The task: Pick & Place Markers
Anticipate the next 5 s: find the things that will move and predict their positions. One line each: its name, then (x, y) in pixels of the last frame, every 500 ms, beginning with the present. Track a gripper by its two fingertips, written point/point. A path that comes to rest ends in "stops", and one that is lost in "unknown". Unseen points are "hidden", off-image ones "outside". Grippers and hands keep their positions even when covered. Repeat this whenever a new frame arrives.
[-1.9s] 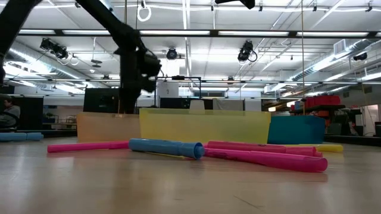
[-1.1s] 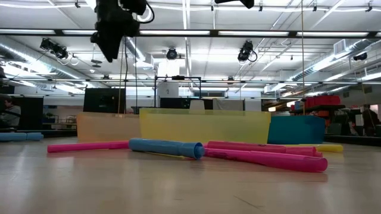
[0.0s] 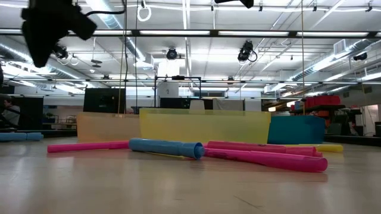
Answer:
blue marker: (13, 137) (13, 137) (13, 137) (13, 137) (13, 137) (15, 137) (15, 138) (41, 119) (116, 65) (140, 51) (128, 61)
robot's left gripper: (38, 67)/(41, 66) (18, 92)/(20, 93) (48, 100)/(58, 101) (53, 110)/(60, 115) (25, 130)/(33, 136) (15, 141)/(22, 146) (21, 140)/(23, 141) (49, 125)/(51, 126) (133, 60)/(136, 59) (150, 41)/(153, 40) (142, 54)/(144, 54)

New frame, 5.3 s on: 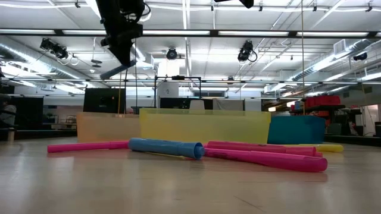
blue marker: (118, 70) (106, 86) (113, 93) (118, 109) (121, 118) hidden hidden hidden hidden hidden hidden
robot's left gripper: (127, 66)/(129, 66) (117, 85)/(118, 85) (124, 93)/(124, 93) (128, 112)/(128, 112) (132, 122)/(133, 122) (127, 129)/(128, 129) (128, 129)/(129, 129) (127, 129)/(127, 129) (120, 101)/(121, 101) (122, 55)/(122, 52) (116, 32)/(115, 29)

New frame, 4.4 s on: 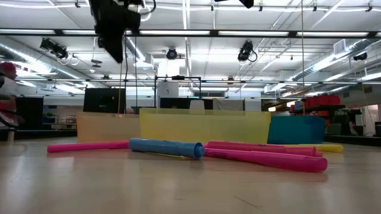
thick pink marker: (261, 149) (261, 149) (261, 149) (261, 149) (261, 149) (261, 149) (261, 149) (261, 149) (261, 149) (261, 149) (252, 149)
robot's left gripper: (120, 63)/(121, 61) (120, 34)/(119, 30) (105, 30)/(102, 26) (109, 36)/(107, 33) (116, 42)/(114, 39) (116, 44)/(114, 42) (98, 32)/(95, 28) (84, 23)/(81, 18) stops
robot's right gripper: outside/(215, 1) outside outside outside outside (250, 24)/(258, 39) (229, 84)/(252, 97) (239, 128)/(256, 130) (248, 149)/(262, 148) (246, 148)/(252, 147) (237, 147)/(243, 147)

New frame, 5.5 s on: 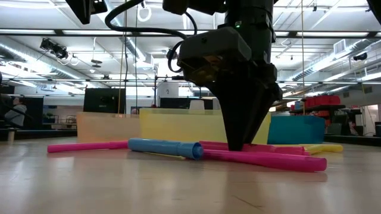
thick pink marker: (251, 149) (256, 149) (258, 149) (261, 149) (266, 149) (269, 149) (260, 92) (249, 21) hidden hidden hidden
robot's left gripper: (85, 23)/(81, 18) (85, 23)/(81, 18) (87, 24)/(83, 20) (88, 24)/(84, 20) (88, 24)/(85, 19) (88, 24)/(85, 19) (88, 24)/(85, 19) (88, 24)/(85, 19) (130, 0)/outside outside outside
robot's right gripper: (237, 153)/(242, 153) (248, 126)/(250, 127) (242, 105)/(247, 108) (233, 136)/(247, 138) (241, 156)/(251, 155) (247, 158)/(251, 158) (247, 127)/(250, 128) (231, 18)/(234, 23) outside outside outside

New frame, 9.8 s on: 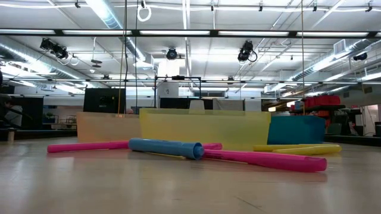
thick pink marker: hidden hidden hidden (127, 50) (124, 74) (121, 97) (116, 117) (115, 131) (114, 135) hidden hidden
robot's left gripper: outside outside (138, 18)/(139, 16) (126, 55)/(126, 54) (124, 76)/(124, 75) (118, 101)/(118, 101) (114, 122)/(114, 122) (111, 134)/(111, 134) (113, 136)/(112, 136) (118, 112)/(117, 111) (122, 51)/(121, 47)

